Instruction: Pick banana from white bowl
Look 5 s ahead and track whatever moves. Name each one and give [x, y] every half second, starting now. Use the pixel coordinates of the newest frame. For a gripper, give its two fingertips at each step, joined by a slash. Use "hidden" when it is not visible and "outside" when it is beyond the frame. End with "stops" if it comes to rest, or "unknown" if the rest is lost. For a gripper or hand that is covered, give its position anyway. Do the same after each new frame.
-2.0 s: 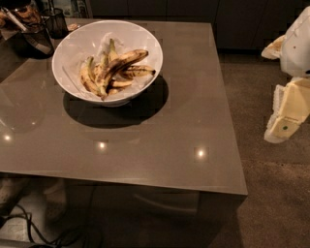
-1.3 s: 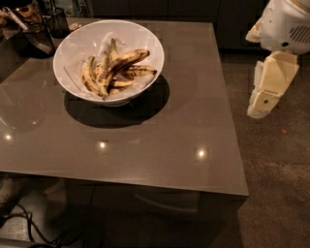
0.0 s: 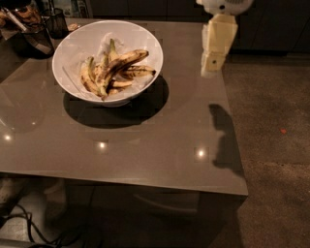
robot gripper: [208, 76]/[198, 1] [186, 59]/[174, 0] [170, 51]/[155, 0] [156, 49]/[138, 0] [142, 46]/[121, 0] [138, 47]/[114, 0] [131, 47]/[106, 0] [126, 47]/[105, 11] [123, 50]/[102, 17] [120, 54]/[99, 24] [119, 60]/[98, 31]

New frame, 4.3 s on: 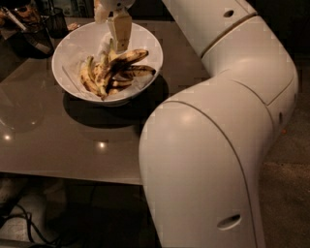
robot gripper: [121, 52]/[99, 21] [119, 58]/[98, 29] [118, 63]/[97, 36] [117, 68]/[96, 43] [117, 73]/[97, 49] [117, 77]/[98, 55] [119, 79]/[99, 58] [121, 81]/[101, 60] [117, 80]/[104, 66] [115, 76]/[105, 65] [114, 73]/[104, 63]

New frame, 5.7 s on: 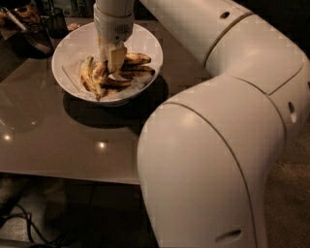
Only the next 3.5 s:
brown-spotted banana: [117, 64] [116, 58] [114, 54] [107, 47] [101, 42] [96, 38] [88, 28] [85, 30]
robot gripper: [113, 72]/[104, 62] [114, 63]/[105, 53] [111, 56]/[103, 46] [107, 45]/[98, 36] [103, 36]/[94, 28] [100, 31]/[91, 23] [93, 21]/[85, 13] [92, 25]/[82, 15]

